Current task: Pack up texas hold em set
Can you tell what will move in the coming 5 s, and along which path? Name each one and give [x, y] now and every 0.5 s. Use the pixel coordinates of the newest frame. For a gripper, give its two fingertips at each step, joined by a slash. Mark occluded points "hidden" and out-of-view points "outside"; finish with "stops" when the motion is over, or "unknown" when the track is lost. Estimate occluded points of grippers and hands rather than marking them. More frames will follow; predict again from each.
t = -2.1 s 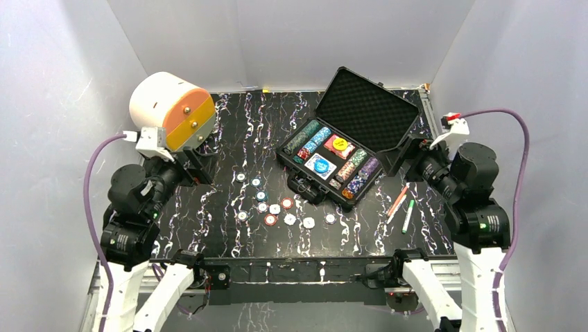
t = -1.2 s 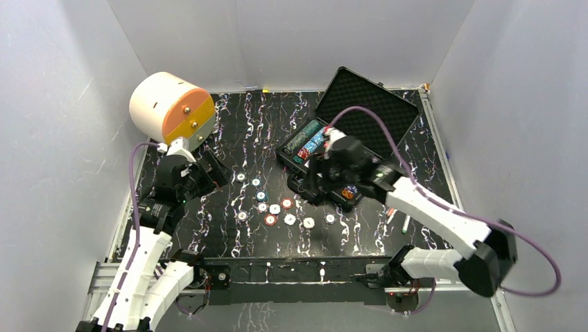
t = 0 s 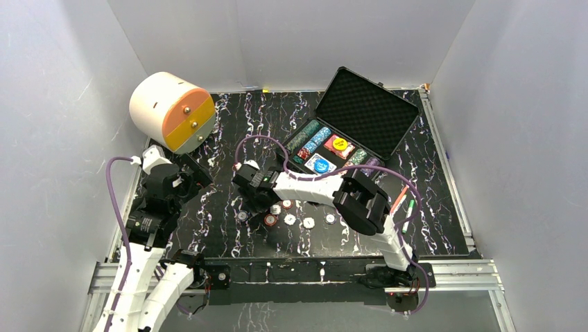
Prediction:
robot's left gripper: [184, 186]/[207, 170] [184, 187]/[207, 171] [184, 188]/[207, 172] [199, 194]/[222, 180] [230, 195]/[248, 186] [256, 182]/[269, 178] [227, 181]/[248, 170] [189, 186]/[206, 173] [181, 194]/[192, 179] [180, 191]/[190, 180] [180, 189]/[187, 181]
robot's right gripper: [256, 211]/[270, 202] [258, 210]/[269, 203] [259, 209]/[268, 203] [265, 206]/[275, 201] [275, 176]/[286, 178] [278, 171]/[284, 176] [276, 170]/[283, 175] [282, 176]/[291, 178] [287, 172]/[296, 173] [290, 173]/[299, 174] [292, 169]/[300, 170]

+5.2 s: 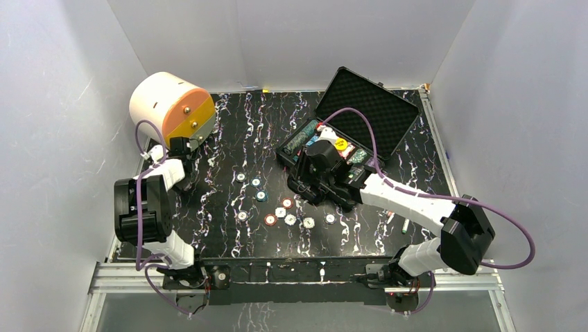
white and purple poker chip: hidden hidden hidden [220, 204] [220, 204] [221, 204] [224, 206] [242, 197] [255, 195] [258, 196] [260, 197]
robot's left gripper: [181, 189]/[188, 182] [199, 193]/[206, 188] [212, 211]/[225, 204] [212, 208]/[226, 202] [215, 204]/[227, 199] [218, 206]/[226, 202] [224, 209]/[231, 205] [244, 200]/[250, 194] [255, 199]/[259, 192] [256, 199]/[260, 192] [254, 202]/[263, 187]
robot's right gripper: [292, 169]/[300, 170] [293, 168]/[301, 169] [294, 168]/[302, 169] [294, 168]/[302, 169] [294, 168]/[302, 169] [294, 168]/[302, 169] [285, 179]/[295, 179] [270, 195]/[284, 196] [259, 197]/[271, 198] [258, 192]/[263, 193] [259, 193]/[259, 193]

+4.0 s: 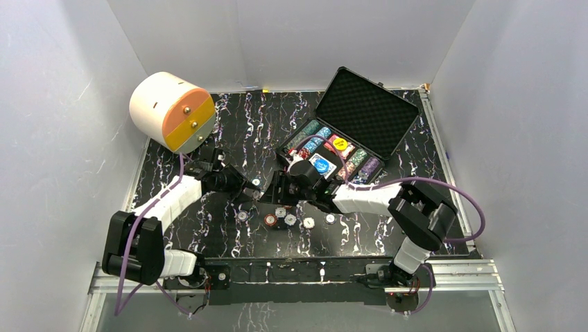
robot's left gripper: [254, 198]/[259, 191] [256, 199]/[260, 192] [255, 201]/[262, 189] [241, 181]/[258, 163] [234, 188]/[254, 176] [235, 190]/[256, 178] [237, 190]/[257, 179] [221, 210]/[240, 200] [230, 218]/[247, 211] [233, 221]/[248, 217] [235, 220]/[247, 217]
robot's right gripper: [260, 198]/[272, 200] [258, 192]/[265, 193] [259, 193]/[259, 193] [283, 178]/[283, 178] [335, 161]/[335, 161] [341, 175]/[341, 175] [338, 178]/[345, 172] [324, 163]/[333, 160] [318, 165]/[326, 163] [316, 166]/[323, 165] [313, 166]/[320, 164]

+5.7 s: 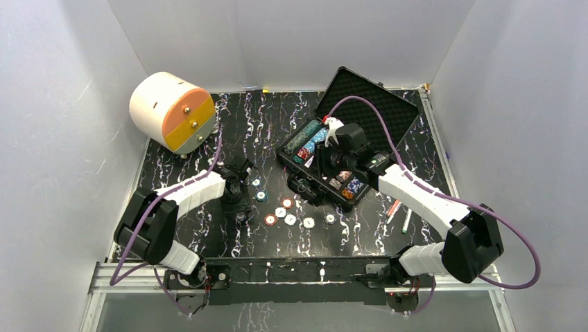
white and purple poker chip: [243, 216] [243, 216] [243, 216] [243, 216] [243, 216] [244, 216] [256, 209] [267, 202] [276, 197] [280, 195] [283, 193]
robot's left gripper: [237, 217]/[246, 215] [237, 213]/[247, 211] [238, 212]/[249, 211] [238, 213]/[251, 211] [239, 216]/[250, 213] [239, 218]/[249, 216] [240, 218]/[248, 216] [253, 212]/[260, 208] [272, 200]/[278, 194] [278, 199]/[283, 192] [273, 205]/[286, 187]
robot's right gripper: [308, 170]/[314, 168] [300, 174]/[307, 171] [299, 175]/[306, 173] [299, 178]/[306, 176] [299, 177]/[306, 175] [299, 177]/[306, 175] [296, 183]/[305, 181] [277, 201]/[290, 199] [274, 197]/[286, 198] [278, 193]/[284, 194] [286, 190]/[286, 190]

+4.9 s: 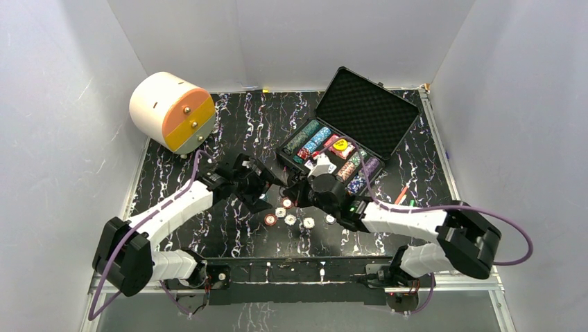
robot's left gripper: [272, 205]/[286, 186] [236, 174]/[257, 160] [242, 182]/[264, 173] [245, 185]/[267, 175] [247, 187]/[268, 177] [242, 193]/[264, 183] [231, 193]/[254, 183] [232, 195]/[255, 185] [237, 195]/[259, 184] [250, 194]/[269, 183] [278, 188]/[287, 182]
robot's right gripper: [286, 190]/[286, 190] [312, 161]/[312, 161] [341, 174]/[341, 174] [341, 175]/[341, 175] [340, 174]/[342, 172] [327, 174]/[335, 170] [300, 214]/[317, 207] [302, 229]/[316, 222] [302, 220]/[309, 216] [293, 197]/[303, 193] [281, 188]/[287, 179]

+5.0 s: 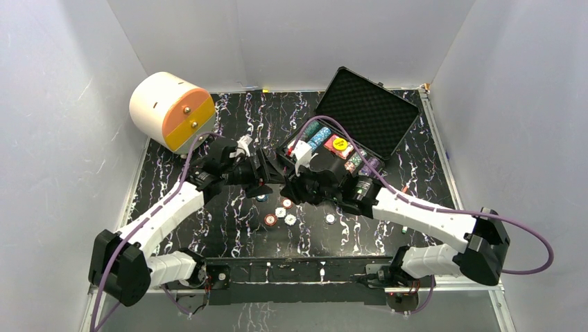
white poker chip: hidden hidden [288, 172] [287, 158] hidden hidden hidden [329, 191] hidden hidden hidden
robot's left gripper: [273, 190]/[285, 181] [285, 184]/[285, 184] [288, 171]/[288, 171] [288, 158]/[288, 158] [289, 155]/[289, 155] [258, 166]/[270, 153] [235, 171]/[254, 159] stops
robot's right gripper: [282, 190]/[290, 182] [280, 186]/[286, 176] [290, 166]/[307, 159] [291, 150]/[295, 152] [291, 149]/[291, 149] [309, 142]/[309, 142] [323, 173]/[323, 173] [327, 184]/[327, 184] [332, 178]/[332, 178] [333, 179]/[333, 178] [331, 184]/[336, 178]

